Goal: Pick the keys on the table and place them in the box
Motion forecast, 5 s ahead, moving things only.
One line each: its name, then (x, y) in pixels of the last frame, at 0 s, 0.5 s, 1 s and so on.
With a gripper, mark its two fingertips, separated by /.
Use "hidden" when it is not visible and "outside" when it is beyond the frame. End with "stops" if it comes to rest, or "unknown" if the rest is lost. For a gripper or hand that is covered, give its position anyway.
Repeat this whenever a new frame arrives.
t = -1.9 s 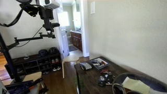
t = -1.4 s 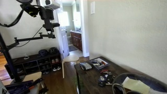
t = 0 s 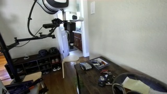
gripper: (72, 49)/(70, 46) (72, 49)/(70, 46) (80, 51)/(78, 48) (90, 56)/(86, 52) (94, 58)/(90, 54) (94, 60)/(90, 56) (99, 64)/(95, 59) (105, 68)/(100, 62) (107, 70)/(103, 64) (108, 72)/(104, 65) (109, 74)/(105, 68)

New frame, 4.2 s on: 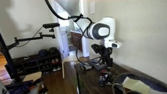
key bunch with red strap: (108, 76) (108, 76) (108, 76) (108, 76) (108, 76) (108, 75) (108, 71) (107, 65) (105, 61) (102, 59) (100, 58)
gripper: (108, 71)/(104, 65) (108, 72)/(105, 66) (109, 76)/(105, 69) (109, 75)/(107, 71) (108, 74)/(107, 72) (108, 72)/(107, 71) (108, 68)/(107, 66) (107, 63)/(106, 62) (105, 58)/(104, 57) (102, 56)/(101, 55) (100, 55)/(99, 54)

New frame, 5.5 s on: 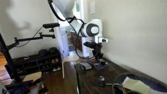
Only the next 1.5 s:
gripper: (98, 62)/(97, 61) (99, 63)/(96, 61) (101, 60)/(95, 57) (101, 57)/(95, 54)

